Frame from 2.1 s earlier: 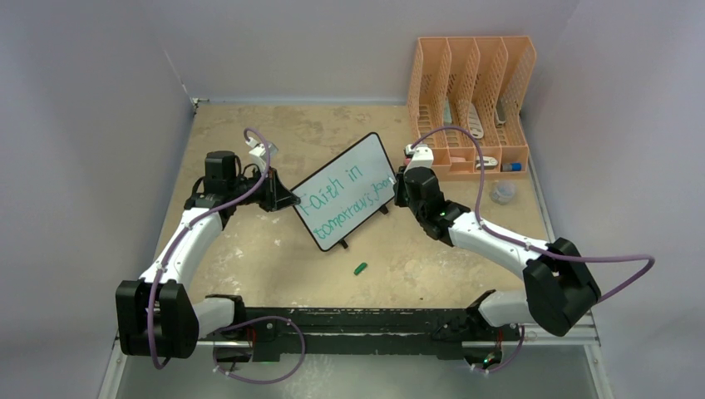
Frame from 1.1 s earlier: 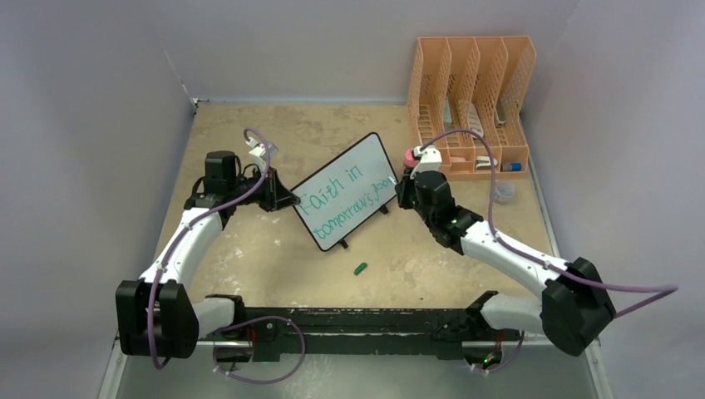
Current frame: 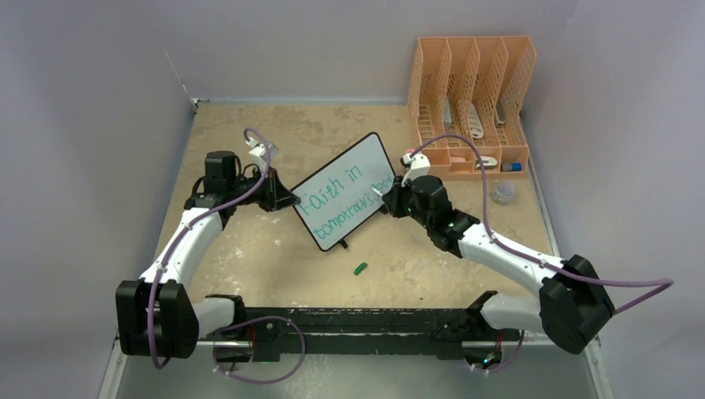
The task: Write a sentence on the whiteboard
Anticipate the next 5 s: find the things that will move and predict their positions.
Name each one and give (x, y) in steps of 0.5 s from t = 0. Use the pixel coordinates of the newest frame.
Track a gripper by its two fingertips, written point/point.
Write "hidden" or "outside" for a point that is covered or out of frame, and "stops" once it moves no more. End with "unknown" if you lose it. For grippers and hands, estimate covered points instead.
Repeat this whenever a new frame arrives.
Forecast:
white marker pen: (386, 197) (386, 197) (385, 197) (385, 196) (385, 195) (385, 196) (386, 197) (388, 198) (394, 194) (405, 191) (416, 190)
robot's left gripper: (297, 199)/(298, 199) (297, 199)/(298, 199) (297, 199)/(298, 199) (297, 199)/(298, 199) (297, 199)/(298, 199) (297, 199)/(298, 199) (297, 199)/(298, 199) (297, 199)/(298, 199) (283, 193)/(292, 196) (262, 179)/(280, 184) (319, 218)/(335, 226)
robot's right gripper: (384, 196)/(387, 195) (385, 195)/(387, 195) (384, 195)/(387, 194) (384, 193)/(386, 193) (383, 193)/(385, 193) (383, 194)/(386, 193) (384, 196)/(387, 195) (386, 197)/(389, 196) (393, 191)/(396, 191) (405, 187)/(408, 187) (418, 187)/(421, 187)

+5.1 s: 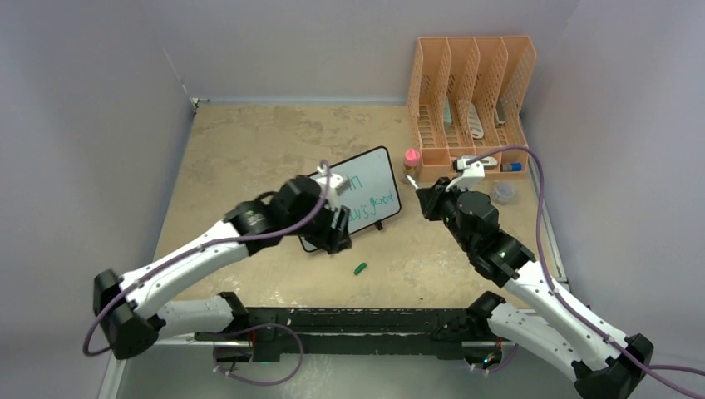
white marker pen: (419, 190) (422, 192) (423, 192) (424, 193) (426, 190) (414, 185) (399, 182) (390, 182) (385, 180) stops
green marker cap: (360, 268) (360, 268) (360, 268) (360, 269) (359, 254) (356, 213) (356, 174) (362, 158) stops
robot's left gripper: (334, 234)/(350, 242) (350, 256)/(362, 263) (358, 262)/(366, 268) (362, 266)/(365, 268) (362, 258)/(364, 259) (353, 199)/(356, 198) (352, 164)/(354, 162) (357, 151)/(358, 149) stops
robot's right gripper: (420, 188)/(422, 188) (423, 191)/(426, 191) (425, 191)/(428, 191) (425, 191)/(428, 191) (426, 189)/(429, 189) (417, 183)/(420, 182) (402, 185)/(404, 184) (393, 185)/(395, 184) stops

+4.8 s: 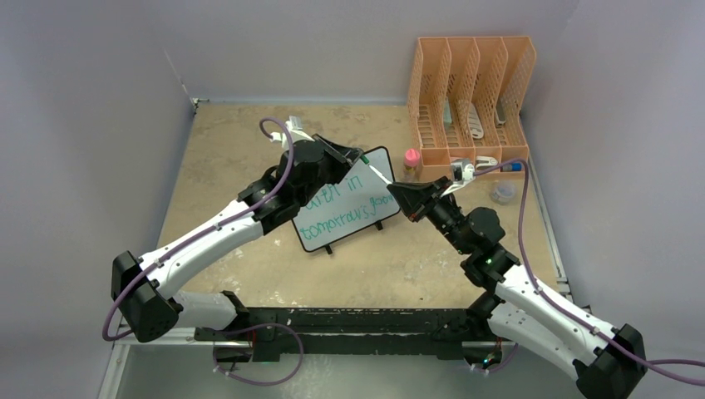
white marker pen: (383, 180) (384, 180) (384, 179) (385, 176) (386, 167) (387, 158) (389, 155) (388, 155) (386, 156) stops
green marker cap: (363, 159) (365, 159) (366, 160) (369, 158) (372, 148) (375, 139) (376, 132) (376, 137) (375, 140) stops
robot's left gripper: (358, 151)/(359, 149) (359, 152)/(361, 150) (361, 154)/(362, 152) (364, 153)/(365, 151) (370, 141)/(371, 140) (374, 131)/(375, 130) (374, 147)/(383, 139) (370, 137)/(382, 126) (373, 131)/(377, 128) stops
robot's right gripper: (390, 183)/(392, 182) (390, 183)/(392, 182) (391, 184)/(393, 183) (389, 179)/(390, 178) (389, 169)/(390, 169) (389, 157)/(390, 156) (392, 156)/(392, 155) (390, 157)/(391, 156) (388, 159)/(390, 158) (385, 159)/(386, 158) (383, 153)/(384, 152)

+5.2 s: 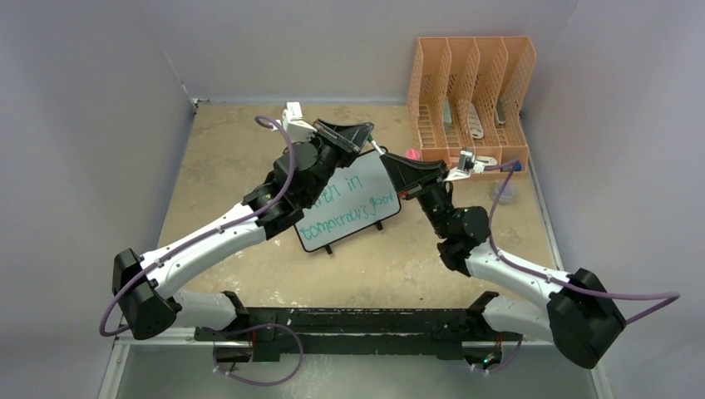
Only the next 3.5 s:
white marker pen: (381, 154) (381, 161) (377, 180) (373, 225) (374, 259) (373, 280) (376, 287) (377, 288)
green marker cap: (369, 138) (369, 146) (365, 165) (376, 206) (389, 245) (392, 270) (396, 278) (397, 279)
robot's left gripper: (375, 132)/(376, 130) (372, 135)/(373, 134) (366, 153)/(367, 152) (387, 194)/(390, 195) (394, 257)/(395, 259) (392, 260)/(399, 272) (376, 172)/(398, 189) (247, 144)/(283, 144)
robot's right gripper: (384, 152)/(385, 152) (385, 159)/(386, 158) (385, 185)/(402, 175) (417, 185)/(444, 181) (457, 178)/(490, 182) (467, 178)/(500, 185) (471, 178)/(504, 186) (476, 176)/(510, 185)

